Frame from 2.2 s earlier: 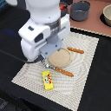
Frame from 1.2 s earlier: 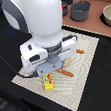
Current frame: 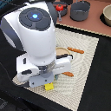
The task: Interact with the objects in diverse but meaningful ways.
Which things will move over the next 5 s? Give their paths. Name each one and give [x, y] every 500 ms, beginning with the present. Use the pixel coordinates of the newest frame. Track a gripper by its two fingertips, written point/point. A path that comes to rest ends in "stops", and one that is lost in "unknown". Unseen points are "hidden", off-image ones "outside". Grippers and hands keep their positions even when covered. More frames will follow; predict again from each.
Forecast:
yellow butter box: [48, 80] [48, 80] [48, 80] [48, 80] [48, 80] [54, 77] [66, 58] [75, 41] [78, 33] [76, 31] [73, 31]
gripper: [38, 81]/[56, 77] [38, 81]/[56, 76] [39, 81]/[55, 77] [42, 80]/[53, 77] [44, 80]/[51, 78] [49, 76]/[57, 74] [62, 55]/[71, 52] [71, 39]/[79, 36] [75, 31]/[81, 27] [73, 30]/[78, 25] [71, 31]/[74, 26]

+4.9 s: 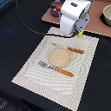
yellow butter box: [74, 31] [72, 31] [71, 31] [73, 36] [73, 38] stops
gripper: [72, 30]/[75, 26] [71, 31]/[73, 27] [72, 32]/[72, 28] [73, 37]/[73, 33] [73, 40]/[74, 33] [77, 33]/[78, 23] [81, 18]/[82, 9] [80, 13]/[82, 5] [75, 22]/[78, 12] [68, 32]/[72, 22] [67, 34]/[72, 23]

